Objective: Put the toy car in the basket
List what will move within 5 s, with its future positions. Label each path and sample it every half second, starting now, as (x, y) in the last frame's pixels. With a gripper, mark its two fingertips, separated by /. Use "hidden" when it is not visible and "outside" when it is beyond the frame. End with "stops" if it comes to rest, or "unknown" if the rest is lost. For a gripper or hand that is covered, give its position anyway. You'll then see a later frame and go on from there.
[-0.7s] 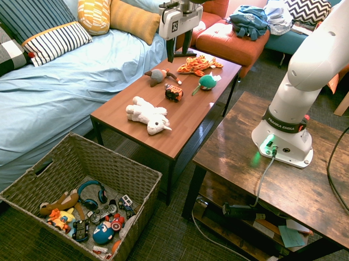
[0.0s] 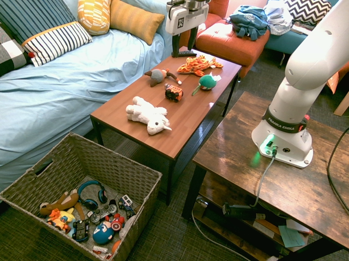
orange toy truck: (174, 93) (174, 93) (174, 93) (174, 93) (174, 93) (174, 93) (173, 93) (171, 82) (156, 76) (120, 129) (122, 166)
robot gripper: (175, 57)/(189, 50) (175, 68)/(187, 61) (175, 79)/(184, 72) (172, 90)/(180, 82) (168, 97)/(177, 89) (168, 99)/(176, 92) (170, 97)/(176, 90) (168, 86)/(174, 79) (152, 80)/(158, 72) (116, 136)/(121, 126) (108, 137)/(114, 124)

